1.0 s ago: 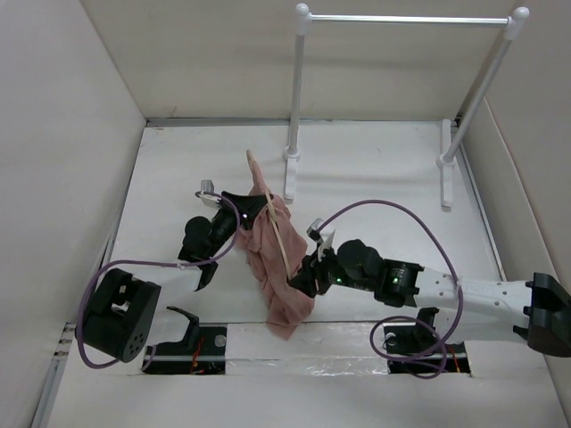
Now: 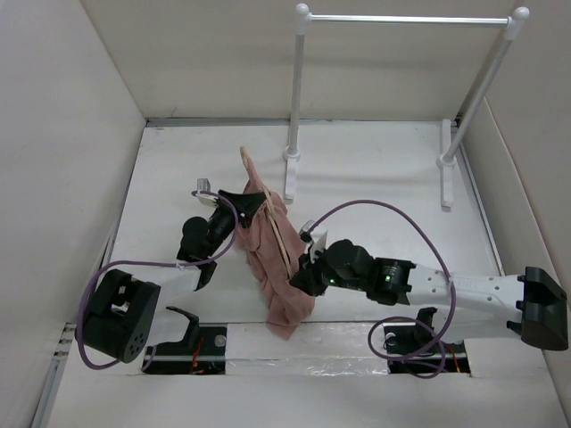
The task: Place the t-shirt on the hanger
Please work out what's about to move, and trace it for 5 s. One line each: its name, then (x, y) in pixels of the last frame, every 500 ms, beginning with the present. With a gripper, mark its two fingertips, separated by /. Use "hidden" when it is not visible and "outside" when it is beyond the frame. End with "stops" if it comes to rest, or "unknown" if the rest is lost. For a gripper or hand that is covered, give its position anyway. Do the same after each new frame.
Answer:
pink t-shirt: (277, 255) (280, 259) (282, 263) (282, 263) (281, 263) (285, 256) (290, 248) (294, 249) (295, 250) (295, 245) (293, 235)
wooden hanger: (272, 221) (271, 223) (270, 224) (272, 225) (275, 225) (288, 217) (303, 207) (307, 208) (309, 210) (311, 212) (319, 216)
robot's left gripper: (269, 196)/(269, 193) (270, 202)/(270, 199) (272, 204)/(272, 201) (274, 206)/(273, 202) (274, 205)/(273, 202) (271, 202)/(271, 199) (261, 174)/(267, 169) (255, 174)/(266, 172) (258, 164)/(270, 166) (260, 158)/(262, 158) (225, 124)/(228, 123)
robot's right gripper: (289, 280)/(291, 278) (280, 265)/(281, 263) (268, 243)/(275, 237) (271, 248)/(285, 238) (276, 253)/(288, 245) (285, 244)/(287, 243) (311, 230)/(313, 229) (317, 234)/(318, 233) (316, 238)/(317, 236) (320, 236)/(321, 235) (329, 249)/(331, 248)

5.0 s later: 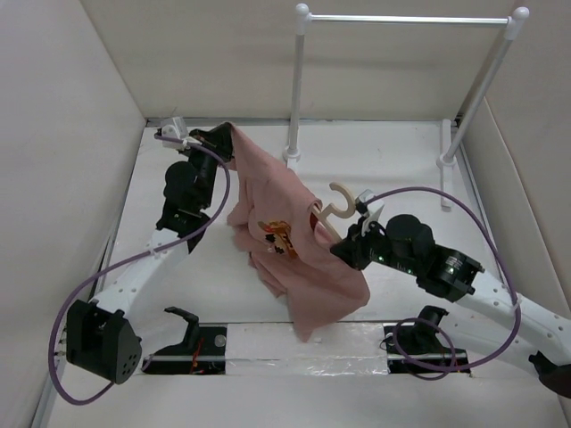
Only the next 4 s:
pink t-shirt: (293, 235) (305, 226) (331, 210) (369, 181) (411, 146) (421, 142) (422, 139) (424, 138) (426, 137)
wooden hanger: (319, 216) (335, 199) (373, 165) (423, 106) (469, 56) (473, 57) stops
robot's left gripper: (225, 123)/(228, 123) (219, 122)/(221, 121) (232, 139)/(243, 136) (278, 172)/(287, 173) (313, 215)/(322, 220) (306, 217)/(316, 222) (304, 217)/(315, 222) (294, 211)/(311, 218) (261, 194)/(279, 201)
robot's right gripper: (329, 249)/(331, 248) (344, 237)/(345, 236) (373, 193)/(375, 192) (418, 131)/(420, 131) (460, 78)/(462, 78) (459, 85)/(461, 86) (448, 82)/(469, 89) (465, 76)/(502, 89) (494, 211)/(523, 203)

